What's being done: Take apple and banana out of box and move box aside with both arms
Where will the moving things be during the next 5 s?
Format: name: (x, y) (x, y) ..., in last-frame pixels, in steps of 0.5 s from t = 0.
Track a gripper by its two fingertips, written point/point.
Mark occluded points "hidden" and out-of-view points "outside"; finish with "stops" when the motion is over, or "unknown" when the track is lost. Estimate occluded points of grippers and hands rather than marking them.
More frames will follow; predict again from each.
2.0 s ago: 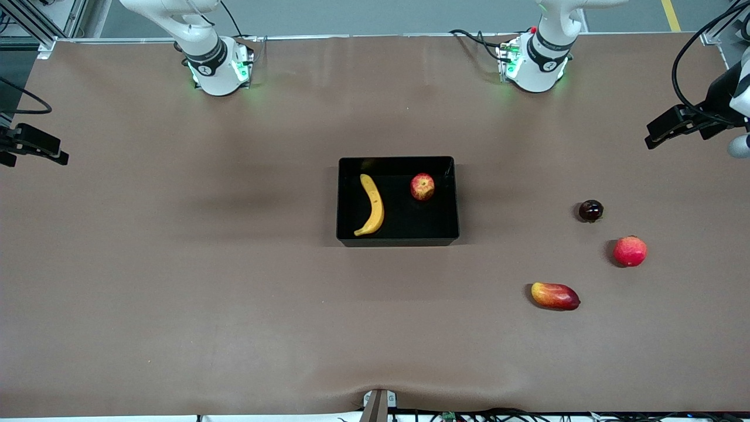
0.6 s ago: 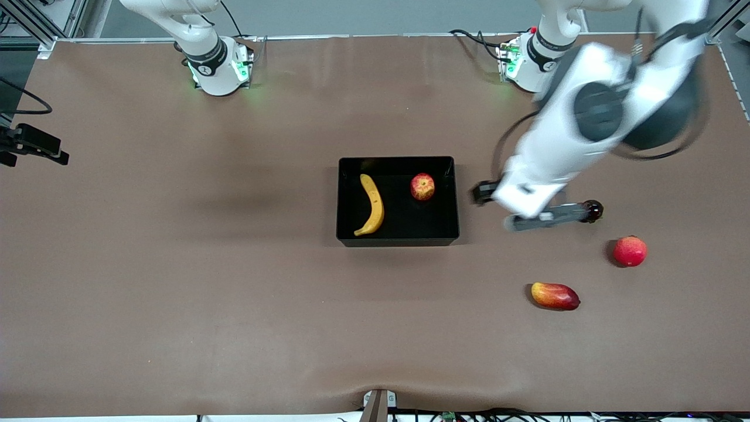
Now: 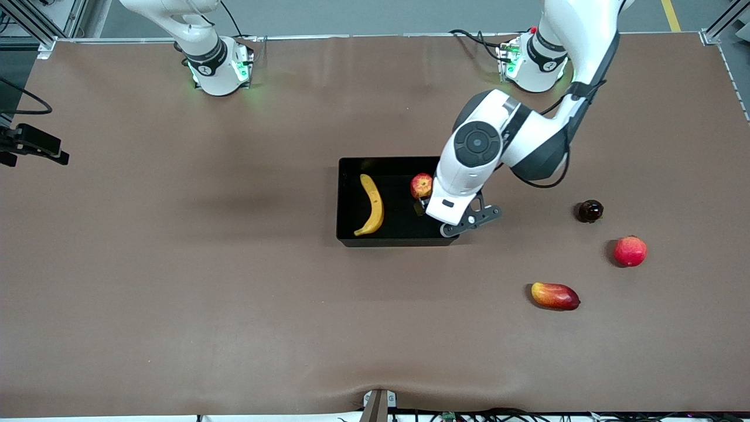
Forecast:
red-yellow apple: (422, 186) (422, 186) hidden hidden (454, 209) (537, 233) (575, 247) (576, 248) hidden hidden hidden
robot's left gripper: (426, 211)/(459, 199) (414, 201)/(441, 184) (409, 199)/(433, 183) (405, 198)/(423, 187) (445, 217)/(466, 204) (550, 247)/(571, 236) (565, 255)/(585, 246) (563, 262)/(592, 250) (531, 245)/(565, 233) (444, 219)/(478, 212) (371, 210)/(403, 208)

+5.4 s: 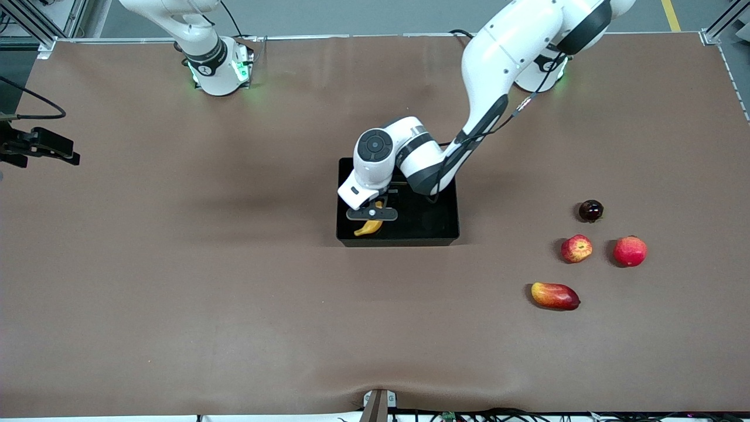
yellow banana: (373, 205) (370, 204) (373, 206) (418, 218) (533, 242) (612, 263) (617, 277) (608, 286) (599, 290) stops
black box: (397, 200) (397, 200) (397, 200) (397, 200) (397, 200) (397, 201) (396, 206) (376, 209) (316, 214) (246, 213) (181, 210)
robot's left gripper: (355, 203)/(385, 204) (362, 209)/(379, 209) (371, 208)/(382, 208) (415, 219)/(428, 217) (537, 257)/(551, 255) (614, 271)/(628, 270) (620, 289)/(634, 290) (606, 295)/(619, 296) (597, 301)/(617, 303) (613, 306)/(653, 309) (638, 262)/(685, 261)
robot's right gripper: (28, 163)/(76, 160) (33, 164)/(81, 162) (91, 163)/(136, 155) (178, 166)/(220, 163) (262, 183)/(298, 183) (319, 199)/(346, 199) (339, 205)/(342, 205) (323, 206)/(324, 206) (258, 214)/(259, 214) (181, 217)/(183, 217) (120, 212)/(122, 212)

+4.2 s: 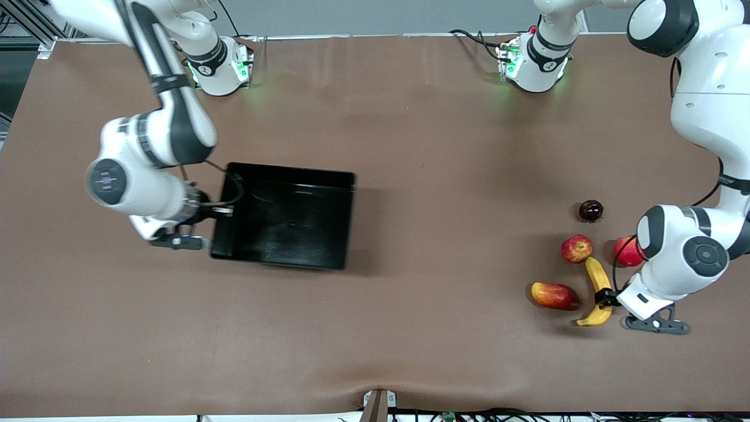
black box: (284, 216) (219, 212) (164, 209) stops
robot's left gripper: (603, 307)/(635, 311) (623, 294)/(666, 295) (648, 236)/(698, 235) (650, 174)/(704, 172) (638, 147)/(692, 145) (647, 139)/(701, 136) (644, 139)/(697, 135) (642, 140)/(695, 136) (633, 140)/(684, 138) (644, 143)/(694, 139) (646, 143)/(696, 139)
robot's right gripper: (225, 216)/(227, 216) (148, 217)/(150, 217) (107, 209)/(108, 209) (106, 213)/(114, 213) (55, 231)/(87, 224) (72, 237)/(110, 225) (63, 204)/(104, 198) (57, 157)/(101, 152) (35, 146)/(84, 142) (19, 133)/(70, 130) (18, 133)/(70, 130)

